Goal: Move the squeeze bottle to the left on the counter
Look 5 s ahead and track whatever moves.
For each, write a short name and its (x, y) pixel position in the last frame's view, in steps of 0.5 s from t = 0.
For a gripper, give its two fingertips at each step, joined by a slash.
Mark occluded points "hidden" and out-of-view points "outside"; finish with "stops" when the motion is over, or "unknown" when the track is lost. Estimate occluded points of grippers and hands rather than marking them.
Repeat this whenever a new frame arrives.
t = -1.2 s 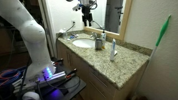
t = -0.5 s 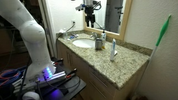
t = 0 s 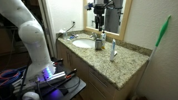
white and blue squeeze tube: (113, 50) (113, 50) (113, 50) (113, 50) (113, 50) (113, 50) (113, 50) (113, 50) (114, 48) (116, 42) (118, 36)
gripper: (101, 31)/(97, 28) (105, 40)/(104, 36) (105, 40)/(106, 36) (108, 44)/(111, 39) (112, 41)/(118, 37) (110, 39)/(117, 37) (109, 39)/(117, 38) (109, 43)/(116, 43) (110, 44)/(115, 44) (113, 44)/(114, 44) (119, 32)/(120, 32)

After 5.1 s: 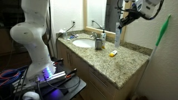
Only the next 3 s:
white and blue squeeze tube: (118, 35) (117, 29) (115, 29) (112, 30) (110, 36) (110, 40) (110, 41)
gripper: (119, 29)/(120, 29) (119, 23)/(119, 23) (117, 18)/(117, 18) (113, 27)/(114, 27) (112, 31)/(112, 31) (111, 37)/(112, 37) (111, 38)/(112, 37)

